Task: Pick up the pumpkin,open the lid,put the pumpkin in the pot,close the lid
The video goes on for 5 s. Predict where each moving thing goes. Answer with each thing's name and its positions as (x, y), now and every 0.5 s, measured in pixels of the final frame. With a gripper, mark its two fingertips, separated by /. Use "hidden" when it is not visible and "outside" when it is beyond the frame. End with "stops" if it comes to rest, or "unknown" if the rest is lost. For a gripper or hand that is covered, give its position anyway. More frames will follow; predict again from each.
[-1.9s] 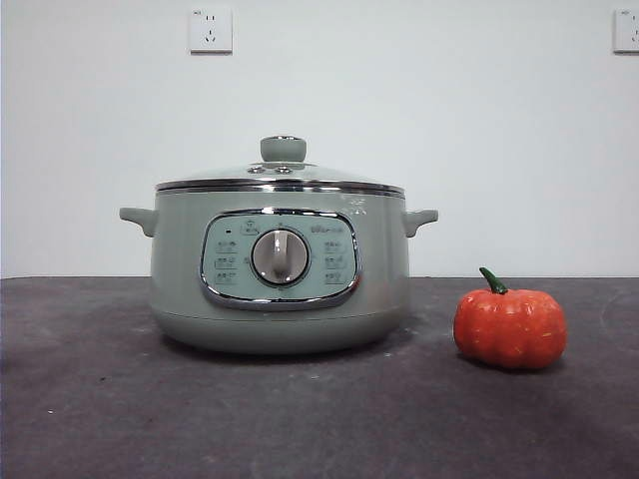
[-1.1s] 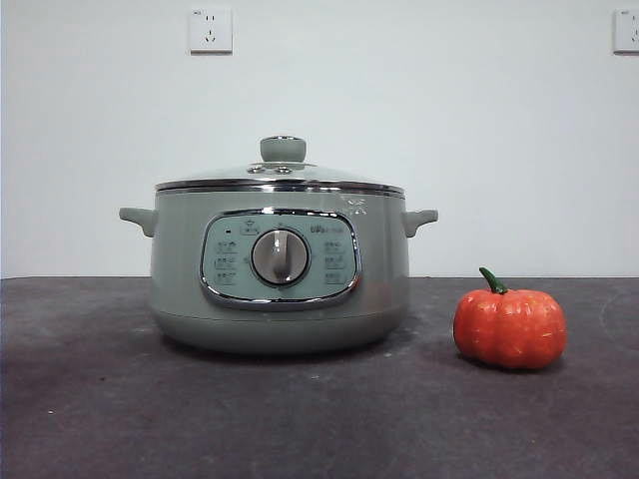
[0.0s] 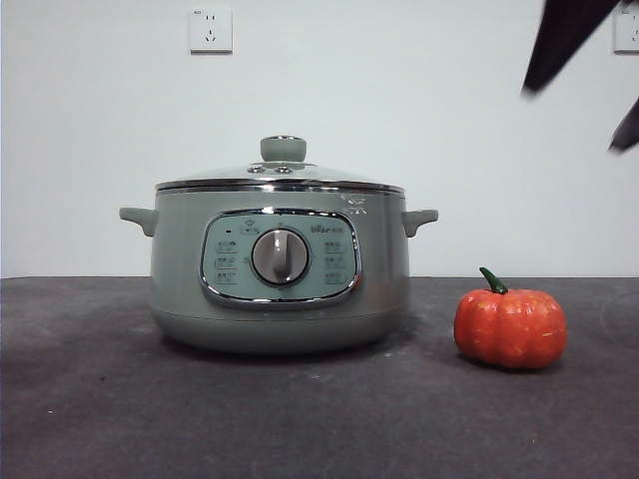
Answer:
orange pumpkin: (510, 325) (510, 325) (510, 325) (533, 155) (587, 41) (589, 40) (589, 40) (589, 40) (572, 42) (453, 66) (310, 137)
left gripper: outside outside outside (46, 22)/(85, 0) (224, 98)/(280, 59) (257, 156)/(313, 133) (262, 161)/(323, 142) (265, 159)/(303, 153) (260, 141)/(298, 134) outside outside
right gripper: (528, 93)/(614, 150) (466, 281)/(550, 285) (471, 327)/(552, 320) (493, 149)/(583, 155) (554, 30)/(637, 52) (556, 28)/(637, 50) (556, 28)/(637, 50) (556, 28)/(637, 50) (538, 28)/(621, 53) (417, 49)/(497, 81) (279, 148)/(347, 165)

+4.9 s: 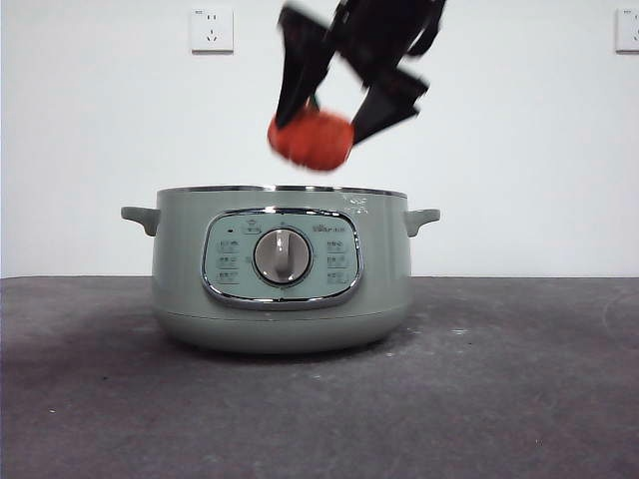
glass pot lid with green knob: hidden hidden hidden (182, 2) (232, 82) (270, 142) (279, 160) (281, 167) stops
left gripper: outside outside outside outside outside (257, 121)/(295, 115) (266, 144)/(303, 139) (267, 157)/(304, 152) (264, 159)/(304, 154) (253, 148)/(306, 132) outside
right gripper: (280, 126)/(348, 146) (277, 230)/(340, 236) (286, 144)/(357, 147) outside outside outside outside outside outside outside outside

